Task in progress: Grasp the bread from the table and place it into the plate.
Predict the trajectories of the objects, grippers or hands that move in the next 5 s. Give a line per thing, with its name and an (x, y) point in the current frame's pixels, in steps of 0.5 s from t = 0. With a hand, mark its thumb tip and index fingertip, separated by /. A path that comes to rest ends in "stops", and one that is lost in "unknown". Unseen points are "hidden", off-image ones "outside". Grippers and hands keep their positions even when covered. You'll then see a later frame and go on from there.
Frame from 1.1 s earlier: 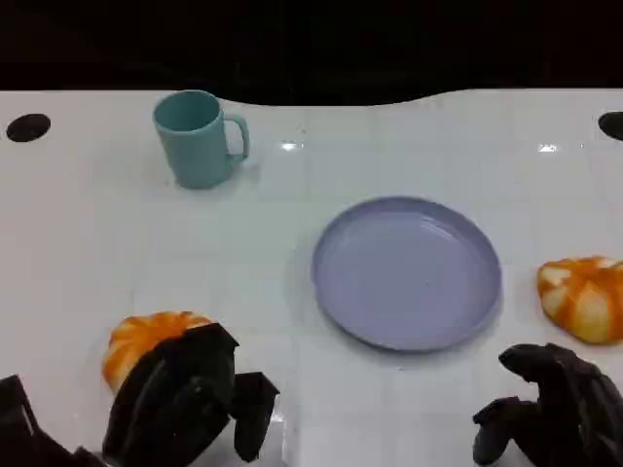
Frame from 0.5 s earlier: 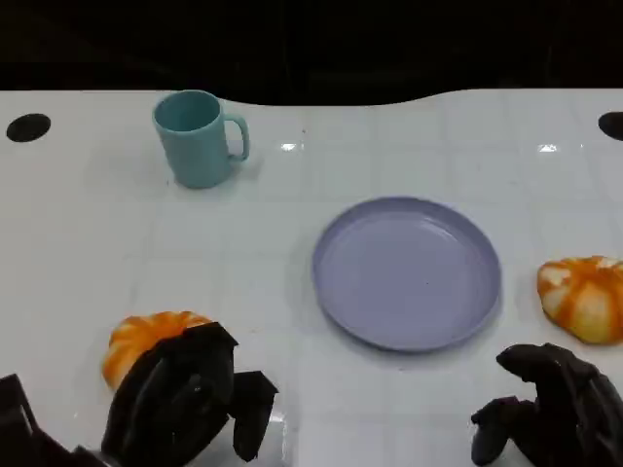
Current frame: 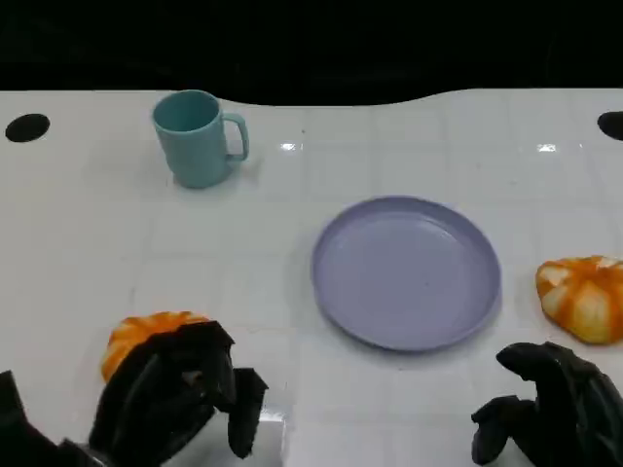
orange striped bread bun: (162, 358) (162, 358) (162, 358) (162, 358) (162, 358) (164, 355) (162, 339) (175, 303) (200, 260) (278, 209) (362, 223)
left black robot hand: (239, 452)/(229, 405) (231, 405)/(232, 377) (200, 427)/(228, 307) (176, 421)/(210, 292) (161, 407)/(192, 299) (158, 390)/(186, 314) (167, 368)/(183, 311) (183, 335)/(193, 280) (200, 296)/(213, 239) (275, 244)/(291, 188) (355, 258)/(377, 201)

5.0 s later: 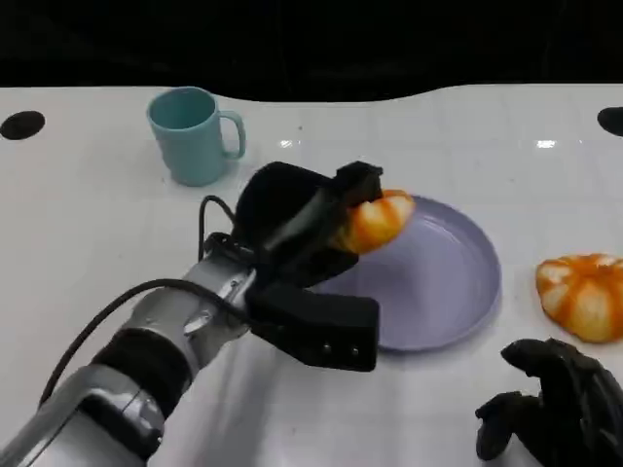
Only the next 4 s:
orange striped bread bun: (362, 223) (395, 241) (410, 275) (416, 292) stops
left black robot hand: (355, 258)/(377, 201) (379, 281)/(410, 217) (371, 292)/(419, 213) (351, 306)/(395, 228) (325, 326)/(352, 262) (299, 346)/(309, 296) (273, 379)/(271, 334) (247, 416)/(233, 373) (232, 438)/(210, 397)

